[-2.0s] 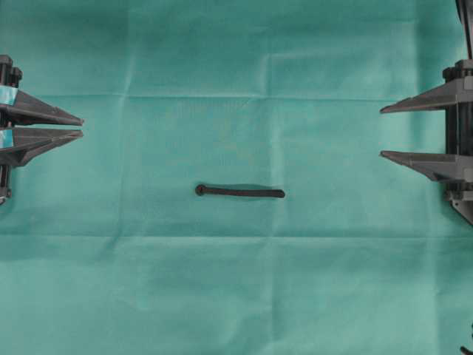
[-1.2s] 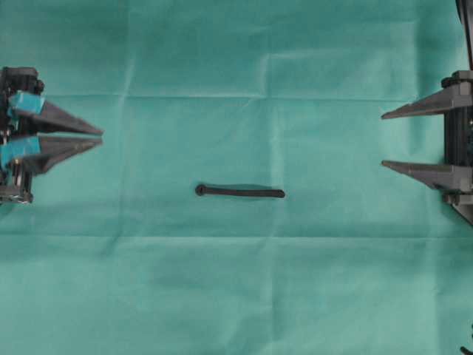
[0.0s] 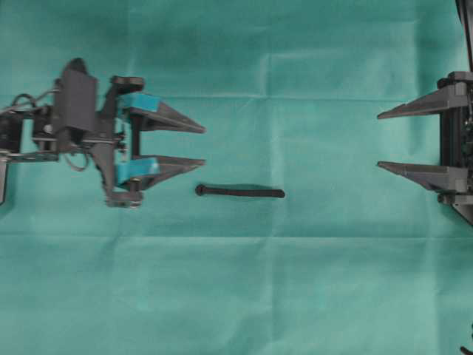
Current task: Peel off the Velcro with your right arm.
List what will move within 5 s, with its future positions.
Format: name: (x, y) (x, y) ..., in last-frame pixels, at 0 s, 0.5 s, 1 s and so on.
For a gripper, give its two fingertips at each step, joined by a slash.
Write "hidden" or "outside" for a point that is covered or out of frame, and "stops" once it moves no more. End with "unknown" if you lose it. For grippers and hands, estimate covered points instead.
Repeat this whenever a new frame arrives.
black Velcro strap: (239, 192) (239, 192) (239, 192) (239, 192) (239, 192) (239, 192) (239, 193) (241, 193) (243, 186) (239, 174) (232, 164)
robot's left gripper: (210, 132)/(209, 169) (242, 141)/(242, 177) (241, 168)/(241, 202) (245, 176)/(244, 208) (241, 185)/(241, 214) (244, 188)/(244, 216) (243, 190)/(243, 214) (241, 198)/(241, 203) (246, 190)/(246, 195) (234, 179)/(233, 184) (225, 171)/(224, 177)
robot's right gripper: (388, 163)/(386, 125) (388, 163)/(386, 125) (385, 164)/(384, 126) (383, 165)/(381, 127) (379, 165)/(377, 128) (377, 165)/(376, 128) (377, 165)/(375, 128) (377, 165)/(375, 128) (377, 164)/(375, 126) (375, 161)/(374, 119) (359, 158)/(359, 115)

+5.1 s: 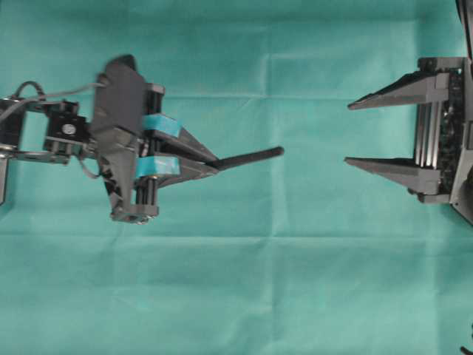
black Velcro strap: (230, 162) (210, 146) (208, 138) stops
robot's left gripper: (223, 169)/(222, 175) (201, 155)/(201, 160) (201, 147)/(201, 151) stops
robot's right gripper: (356, 158)/(357, 114) (331, 147)/(333, 105) (307, 132)/(311, 91) (287, 130)/(292, 89) (267, 130)/(271, 90) (268, 118)/(270, 101) (263, 117)/(264, 102) (260, 118)/(262, 104) (259, 119)/(260, 104) (260, 120)/(261, 106) (261, 121)/(263, 107)

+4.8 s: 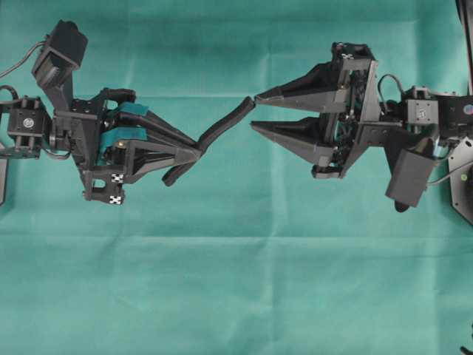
robot's right gripper: (262, 121)/(263, 107) (257, 122)/(258, 108) (257, 116)/(258, 113) (258, 116)/(258, 114) (260, 119)/(260, 116) (260, 120)/(261, 117) (261, 120)/(261, 120) (261, 123)/(261, 122) (254, 138)/(254, 137) (233, 149)/(233, 149) (218, 155)/(218, 154)

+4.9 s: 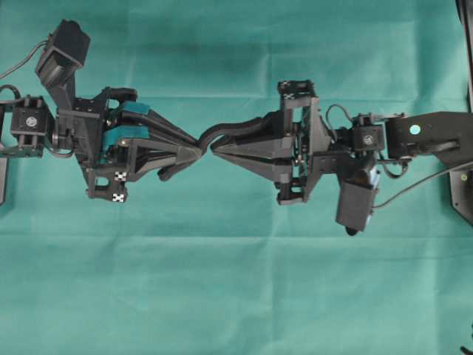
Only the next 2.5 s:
black Velcro strap: (207, 140) (205, 143) (202, 146) (202, 149) (202, 151) (201, 153)
robot's left gripper: (203, 144)/(203, 148) (203, 140)/(203, 144) (203, 136)/(204, 140) (205, 137)/(205, 141) (205, 134)/(205, 138) (205, 132)/(206, 136)
robot's right gripper: (220, 153)/(220, 153) (207, 163)/(207, 162) (199, 185)/(199, 185) (195, 198)/(195, 198) (196, 217)/(196, 216) (199, 238)/(199, 237)

